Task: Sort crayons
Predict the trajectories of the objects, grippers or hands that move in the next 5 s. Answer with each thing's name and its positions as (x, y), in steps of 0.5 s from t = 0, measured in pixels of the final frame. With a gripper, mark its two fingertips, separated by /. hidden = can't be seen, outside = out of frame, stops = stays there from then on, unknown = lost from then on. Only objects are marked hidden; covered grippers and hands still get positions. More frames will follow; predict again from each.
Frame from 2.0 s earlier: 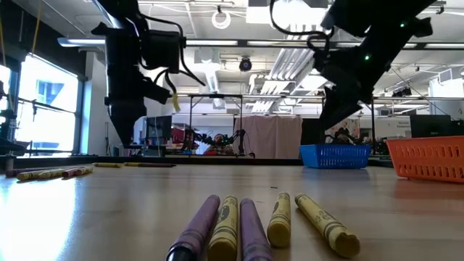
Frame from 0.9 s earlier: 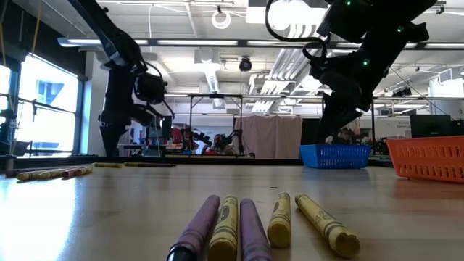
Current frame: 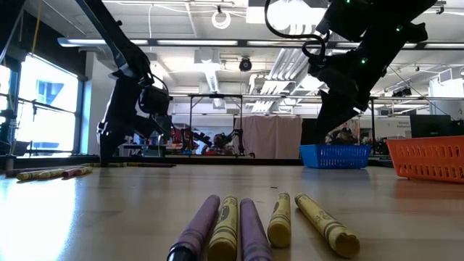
yellow crayon: (104, 165) (172, 112) (218, 70) (234, 68) (245, 65) (245, 62) (284, 79) (384, 106) hidden hidden hidden
robot's left gripper: (101, 167)/(101, 168) (172, 112)/(172, 112) (220, 72)/(220, 72) (240, 64)/(240, 64) (248, 62)/(248, 62) (249, 58)/(249, 58) (247, 61)/(249, 58) (241, 76)/(243, 73) (240, 77)/(243, 73) (196, 124)/(198, 125) (165, 161)/(167, 163)
robot's right gripper: (315, 134)/(318, 135) (281, 103)/(285, 106) (245, 58)/(249, 64) (241, 48)/(245, 57) (241, 43)/(245, 53) (242, 45)/(243, 46) (260, 67)/(261, 67) (390, 112)/(390, 112) (421, 122)/(424, 123) (342, 82)/(344, 88) (308, 100)/(310, 104)

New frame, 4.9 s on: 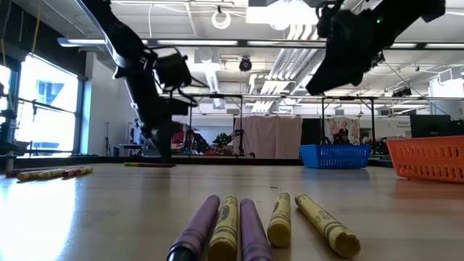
dark purple crayon: (157, 165) (157, 165) (157, 165) (157, 165) (152, 165) (151, 166) (85, 130) (33, 101) hidden hidden hidden
robot's left gripper: (168, 156)/(170, 158) (172, 163)/(174, 166) (168, 171)/(171, 173) (162, 173)/(165, 174) (156, 174)/(159, 175) (161, 173)/(161, 174) (196, 110)/(196, 110) (5, 103)/(5, 103) outside outside (109, 119)/(107, 121)
robot's right gripper: (308, 89)/(310, 93) (315, 139)/(316, 141) (320, 152)/(320, 153) (317, 150)/(317, 151) (317, 150)/(317, 151) (317, 150)/(317, 151) (316, 150)/(316, 151) (299, 141)/(297, 140) (292, 137)/(291, 137) (290, 135)/(290, 136) (288, 134)/(290, 134)

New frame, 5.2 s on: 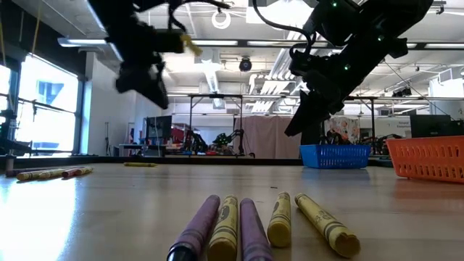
robot's left gripper: (168, 104)/(168, 107) (162, 137)/(162, 137) (149, 155)/(149, 155) (147, 152)/(144, 153) (147, 152)/(145, 153) (153, 151)/(153, 152) (145, 153)/(144, 154) (139, 158)/(136, 161) (137, 166)/(134, 168) stops

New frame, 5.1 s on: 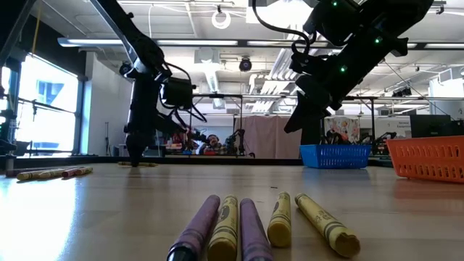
yellow crayon: (138, 165) (165, 159) (235, 115) (240, 109) (235, 80) (232, 61) (234, 58) (234, 57) (231, 65) (231, 68) (234, 62)
robot's left gripper: (138, 165)/(138, 165) (163, 160)/(163, 160) (235, 117)/(235, 117) (237, 119)/(237, 119) (241, 72)/(241, 72) (232, 68)/(232, 68) (236, 57)/(236, 57) (236, 62)/(236, 62) (231, 73)/(231, 73) (230, 74)/(230, 74) (233, 70)/(233, 70)
robot's right gripper: (287, 130)/(290, 130) (286, 131)/(289, 131) (286, 131)/(289, 131) (282, 125)/(285, 124) (282, 125)/(288, 126) (282, 125)/(288, 126) (274, 116)/(280, 120) (266, 107)/(272, 113) (249, 75)/(253, 83) (243, 54)/(245, 64) (242, 52)/(244, 61)

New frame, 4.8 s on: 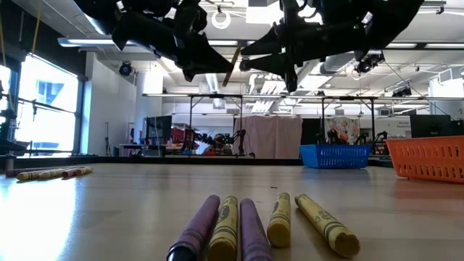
yellow crayon: (233, 64) (235, 59) (236, 56) (237, 52) (237, 50) (239, 56) (284, 75) (376, 104) hidden hidden hidden
robot's left gripper: (233, 69)/(233, 69) (236, 64)/(236, 63) (237, 61)/(237, 61) (239, 54)/(239, 54) (239, 54)/(239, 54) (239, 55)/(239, 55) (237, 58)/(239, 55) (234, 63)/(237, 60) (232, 66)/(235, 63) (224, 87)/(226, 84) (162, 138)/(164, 137)
robot's right gripper: (243, 53)/(244, 63) (241, 43)/(242, 51) (241, 42)/(242, 50) (239, 45)/(240, 53) (236, 37)/(237, 44) (236, 40)/(236, 41) (265, 61)/(265, 62) (377, 103)/(378, 104) (451, 120)/(451, 120) (404, 102)/(405, 108) (326, 98)/(323, 104)

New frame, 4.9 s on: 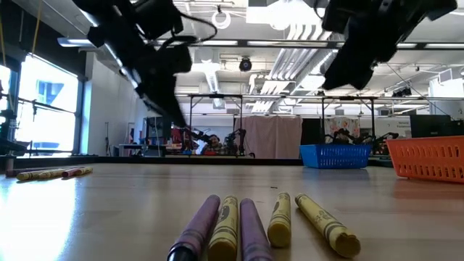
red crayon: (65, 169) (65, 169) (65, 169) (65, 169) (66, 169) (67, 170) (109, 133) (163, 88) (216, 42) (226, 34) (231, 31)
robot's left gripper: (186, 125)/(187, 123) (66, 143)/(69, 146) (67, 146)/(71, 149) (83, 157)/(88, 160) (76, 162)/(80, 165) (66, 175)/(69, 177) (81, 162)/(81, 162) (170, 112)/(170, 112) (222, 33)/(222, 33) (235, 18)/(235, 18) (239, 16)/(239, 16)
robot's right gripper: (328, 79)/(325, 87) (326, 138)/(322, 140) (321, 137)/(318, 139) (316, 132)/(313, 135) (315, 132)/(313, 134) (315, 132)/(312, 134) (304, 124)/(303, 127) (265, 83)/(268, 88) (249, 45)/(251, 52) (232, 26)/(235, 42) (209, 28)/(215, 43)

